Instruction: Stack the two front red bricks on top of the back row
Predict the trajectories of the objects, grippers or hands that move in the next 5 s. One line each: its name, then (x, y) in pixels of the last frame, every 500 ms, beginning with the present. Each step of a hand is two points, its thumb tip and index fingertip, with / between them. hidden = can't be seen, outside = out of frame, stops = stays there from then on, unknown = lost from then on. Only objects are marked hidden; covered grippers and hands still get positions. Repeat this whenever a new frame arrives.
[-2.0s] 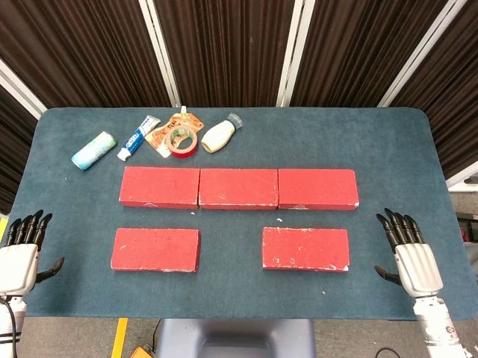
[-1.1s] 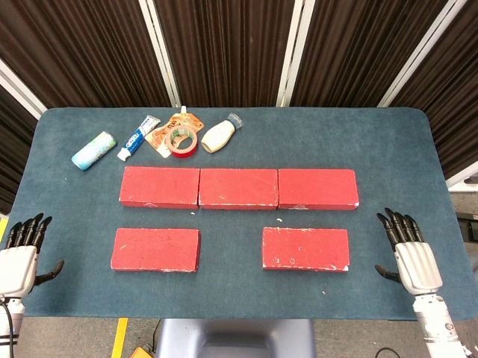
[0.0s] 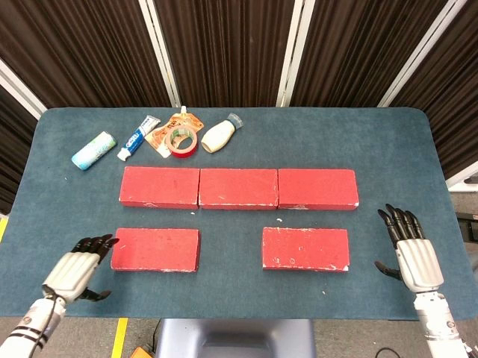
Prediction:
left robot hand: (110, 292)/(118, 239) (143, 283)/(153, 233) (151, 270)/(158, 223) (150, 271)/(156, 224) (150, 274)/(156, 226) (156, 274)/(162, 225) (159, 272)/(164, 224) (161, 271)/(165, 224) (160, 268)/(165, 223) (159, 267)/(165, 222) (157, 266)/(161, 220)

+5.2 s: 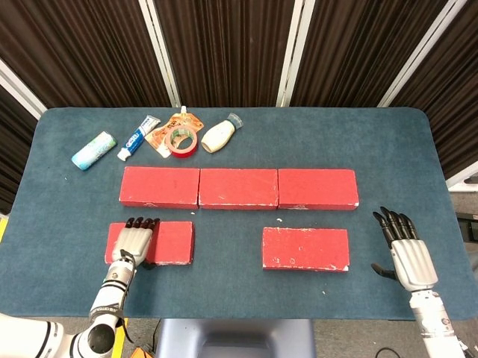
red brick: (149, 243) (140, 221) (182, 208) (189, 197) (189, 189) (191, 186) (194, 185) stops
left robot hand: (155, 265)/(158, 219) (146, 245)/(150, 195) (185, 232)/(194, 183) (192, 219)/(199, 173) (193, 210)/(198, 164) (195, 206)/(199, 161) (198, 205)/(202, 161) (201, 205)/(204, 160) stops

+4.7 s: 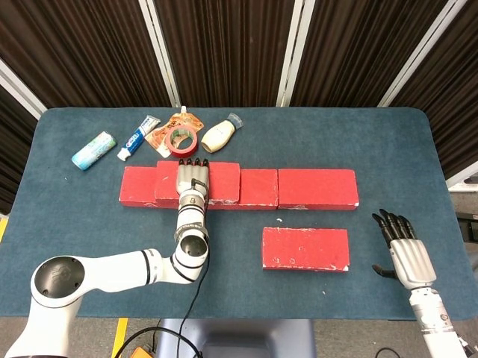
left robot hand: (202, 204)/(205, 160) (203, 205)/(205, 161) (207, 206)/(213, 162) (188, 212)/(200, 165) (125, 215)/(126, 166) (70, 233)/(67, 185) (53, 247)/(50, 199) (51, 253)/(48, 205) (61, 255)/(57, 209) stops
right robot hand: (373, 265)/(373, 214) (373, 265)/(373, 214) (373, 265)/(372, 214) (371, 266)/(370, 215) (367, 269)/(365, 218) (352, 272)/(348, 221) (334, 273)/(324, 221) (310, 277)/(295, 225) (316, 275)/(301, 225) stops

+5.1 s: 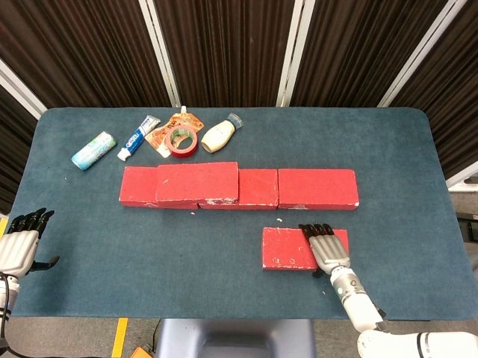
red brick with white chips: (305, 249) (300, 247) (294, 214) (303, 181) (297, 180) (285, 181) (285, 183) (281, 183) (278, 183) stops
right robot hand: (313, 274)/(300, 225) (308, 270)/(296, 220) (302, 238)/(289, 187) (308, 204)/(298, 154) (302, 201)/(291, 154) (292, 201)/(278, 155) (292, 204)/(277, 158) (288, 204)/(274, 158) (286, 204)/(271, 158) stops

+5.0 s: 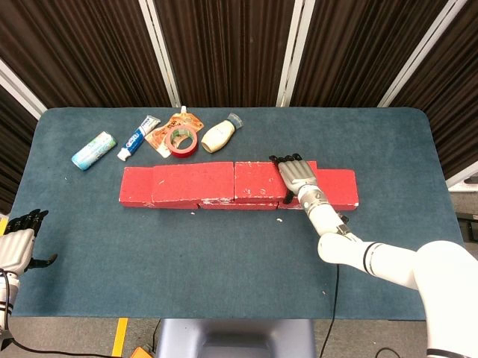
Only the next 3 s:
right robot hand: (284, 202)/(270, 157) (284, 203)/(270, 158) (284, 203)/(270, 158) (284, 203)/(269, 158) (283, 200)/(268, 154) (299, 204)/(284, 152) (324, 214)/(308, 157)

